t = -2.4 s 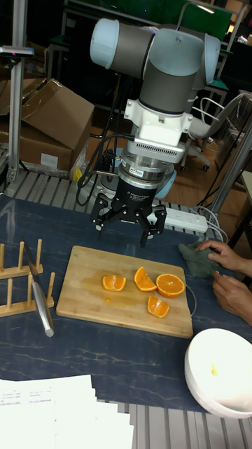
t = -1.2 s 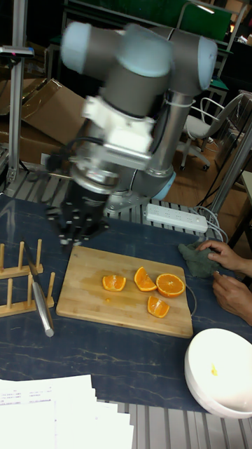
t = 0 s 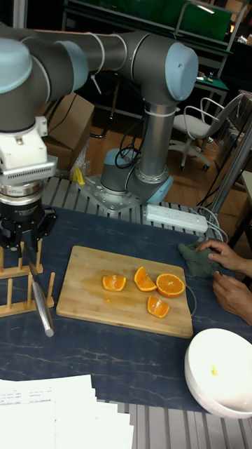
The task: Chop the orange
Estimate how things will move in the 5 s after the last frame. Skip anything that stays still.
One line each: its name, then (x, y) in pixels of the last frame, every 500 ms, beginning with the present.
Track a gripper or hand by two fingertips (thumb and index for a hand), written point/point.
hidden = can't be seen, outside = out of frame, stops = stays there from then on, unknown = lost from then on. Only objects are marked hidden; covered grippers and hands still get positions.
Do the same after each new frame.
steel knife: (38, 294) (38, 294) (38, 294) (38, 294) (41, 293) (44, 284) (47, 264) (88, 271) (110, 280) (102, 296) (95, 305)
black two-finger gripper: (20, 257)/(36, 252) (21, 266)/(38, 259) (23, 275)/(40, 267) (25, 281)/(41, 273) (30, 281)/(40, 276) (36, 271)/(41, 269) (41, 248)/(46, 247) (84, 256)/(89, 255) (107, 263)/(112, 263) (97, 279)/(102, 278) (91, 286)/(96, 286)

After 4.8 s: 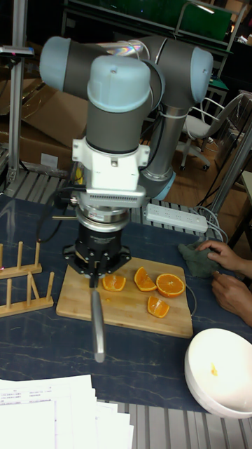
steel knife: (96, 306) (92, 300) (90, 291) (90, 282) (80, 282) (93, 275) (107, 268) (113, 277) (115, 283) (115, 287) (114, 284)
black two-finger gripper: (91, 288)/(96, 288) (89, 283)/(94, 283) (89, 275)/(94, 275) (89, 267)/(93, 267) (78, 267)/(83, 267) (93, 261)/(97, 261) (107, 254)/(111, 255) (112, 264)/(116, 264) (114, 270)/(119, 270) (114, 274)/(119, 275) (114, 271)/(119, 271)
human hand on the right: (222, 275)/(214, 273) (222, 275)/(214, 273) (222, 275)/(214, 273) (222, 275)/(214, 273) (222, 275)/(214, 273) (222, 275)/(214, 273) (222, 275)/(214, 273) (222, 275)/(214, 273) (222, 276)/(212, 275) (222, 276)/(209, 277) (222, 278)/(208, 279)

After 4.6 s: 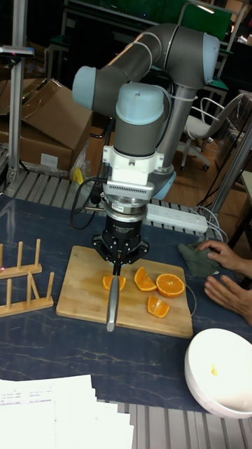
steel knife: (115, 288) (114, 283) (113, 278) (113, 279) (113, 280) (113, 283) (113, 286) (114, 286) (114, 288) (113, 289) (113, 291)
black two-finger gripper: (114, 275)/(119, 275) (114, 270)/(119, 270) (114, 264)/(119, 265) (114, 266)/(118, 266) (113, 268)/(118, 268) (114, 270)/(118, 271) (114, 273)/(118, 273) (115, 274)/(119, 274) (115, 275)/(119, 275) (114, 276)/(118, 277) (113, 278)/(117, 278)
human hand on the right: (222, 277)/(208, 278) (222, 279)/(208, 280) (222, 281)/(208, 281) (234, 277)/(214, 276) (246, 273)/(219, 271) (246, 273)/(219, 271) stops

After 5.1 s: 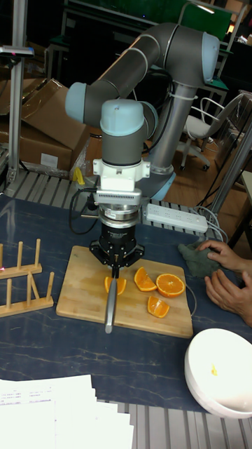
steel knife: (113, 291) (113, 297) (110, 306) (107, 312) (105, 316) (103, 321) (102, 318) (102, 315) (101, 313) (97, 302) (88, 292)
orange wedge: (115, 286) (116, 289) (110, 294) (106, 298) (104, 303) (102, 307) (101, 305) (101, 302) (100, 300) (96, 298) (94, 298)
black two-finger gripper: (113, 278)/(117, 278) (113, 283)/(117, 284) (108, 292)/(113, 292) (105, 297)/(110, 298) (103, 302)/(107, 302) (100, 307)/(105, 307) (100, 304)/(104, 304) (99, 302)/(104, 302) (99, 299)/(104, 299) (95, 287)/(100, 287) (87, 275)/(91, 276)

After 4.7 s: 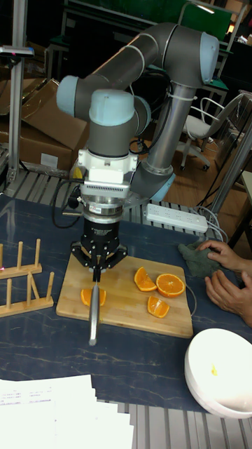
steel knife: (95, 298) (84, 288) (73, 279) (62, 276) (52, 276) (47, 280) (45, 287) (43, 293) (44, 298) (44, 302) (44, 304)
black two-finger gripper: (94, 282)/(98, 282) (81, 271)/(86, 272) (69, 260)/(74, 261) (57, 257)/(62, 258) (46, 259)/(51, 259) (40, 263)/(46, 263) (38, 270)/(44, 270) (37, 276)/(42, 276) (37, 281)/(43, 281) (37, 285)/(43, 285) (36, 288)/(42, 287)
human hand on the right: (244, 273)/(219, 271) (244, 275)/(226, 272) (245, 277)/(234, 274) (246, 282)/(235, 280) (248, 289)/(231, 290) (248, 293)/(231, 293) (246, 295)/(233, 292) (245, 297)/(235, 291) stops

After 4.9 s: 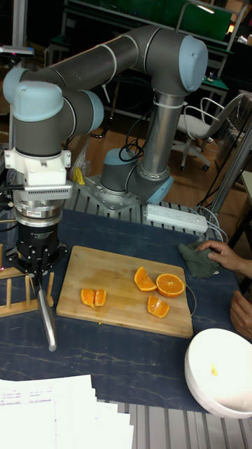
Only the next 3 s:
steel knife: (44, 304) (45, 305) (46, 304) (47, 300) (45, 298) (42, 296) (41, 295)
black two-finger gripper: (37, 287)/(42, 286) (34, 289)/(44, 287) (32, 288)/(45, 286) (32, 285)/(45, 283) (31, 282)/(46, 279) (31, 280)/(47, 276) (31, 279)/(48, 275)
human hand on the right: (245, 297)/(236, 292) (245, 297)/(236, 292) (245, 297)/(236, 292) (245, 297)/(236, 292) (247, 294)/(236, 290) (250, 290)/(236, 289) (251, 289)/(236, 288)

